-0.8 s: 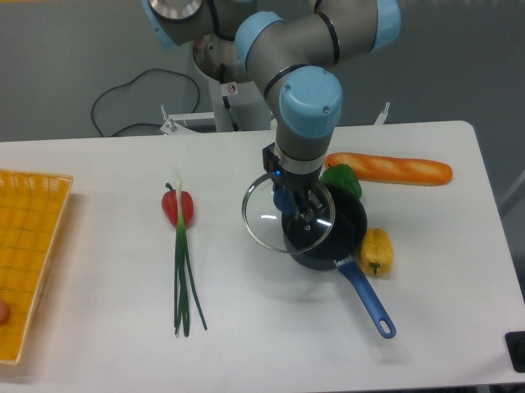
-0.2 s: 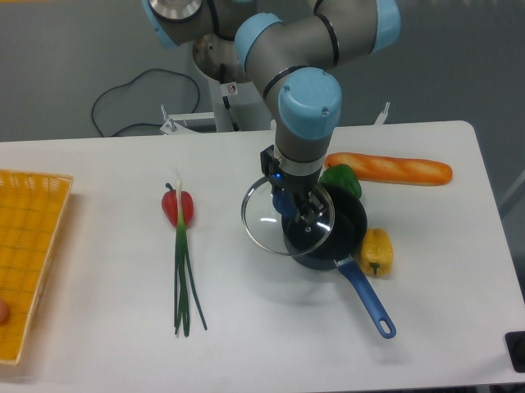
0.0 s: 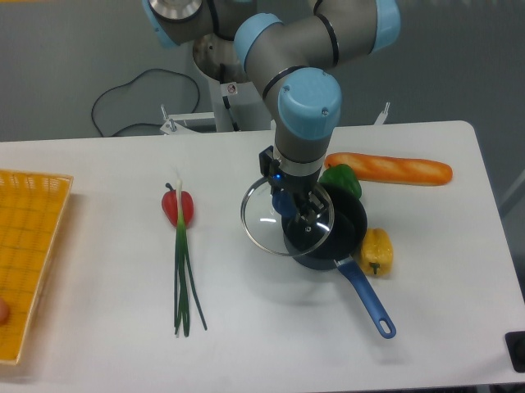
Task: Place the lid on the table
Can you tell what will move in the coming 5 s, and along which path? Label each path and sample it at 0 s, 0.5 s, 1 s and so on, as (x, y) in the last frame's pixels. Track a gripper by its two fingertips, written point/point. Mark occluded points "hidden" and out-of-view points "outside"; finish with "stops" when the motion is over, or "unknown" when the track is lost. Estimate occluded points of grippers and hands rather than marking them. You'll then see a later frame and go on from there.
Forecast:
glass lid with blue knob: (287, 215) (271, 230) (258, 252) (248, 268) (244, 274) (244, 280) (247, 287) (250, 295) (252, 301) stops
gripper: (294, 213)/(281, 199) (279, 225)/(263, 214) (265, 253)/(247, 244) (257, 263)/(239, 255) (253, 270)/(235, 263) (252, 276)/(234, 269) (254, 284)/(236, 276) (258, 290)/(241, 282) (262, 299)/(244, 291) stops

